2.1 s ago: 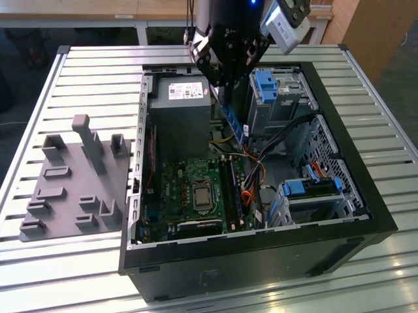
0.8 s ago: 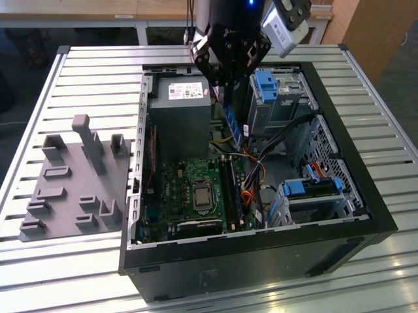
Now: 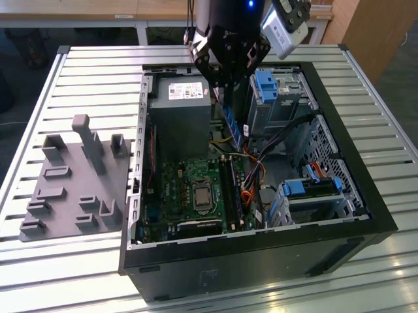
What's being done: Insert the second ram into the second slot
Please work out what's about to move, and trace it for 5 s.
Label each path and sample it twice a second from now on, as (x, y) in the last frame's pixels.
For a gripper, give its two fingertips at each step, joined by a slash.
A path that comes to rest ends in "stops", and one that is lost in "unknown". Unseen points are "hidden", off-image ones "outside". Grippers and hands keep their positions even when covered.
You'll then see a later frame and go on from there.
blue RAM stick: (227, 111) (227, 113) (227, 115) (227, 117) (227, 119) (227, 122) (227, 124) (227, 126) stops
gripper: (222, 124)/(221, 125) (222, 125)/(221, 125) (222, 127)/(220, 127) (222, 128)/(220, 128) (222, 131)/(220, 131) (221, 133)/(220, 133) (221, 135)/(219, 135) (220, 138)/(219, 138) stops

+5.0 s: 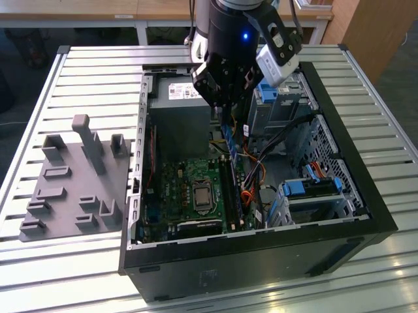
blue RAM stick: (227, 129) (227, 130) (227, 131) (228, 132) (228, 133) (228, 134) (228, 135) (228, 135) stops

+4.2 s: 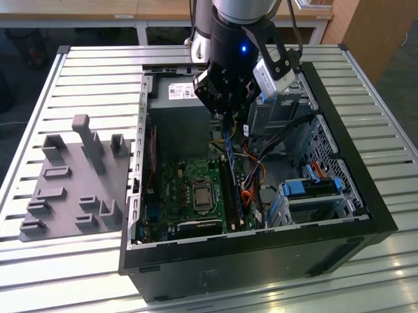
blue RAM stick: (228, 137) (228, 138) (228, 139) (227, 140) (227, 140) (227, 141) (227, 142) (227, 143) stops

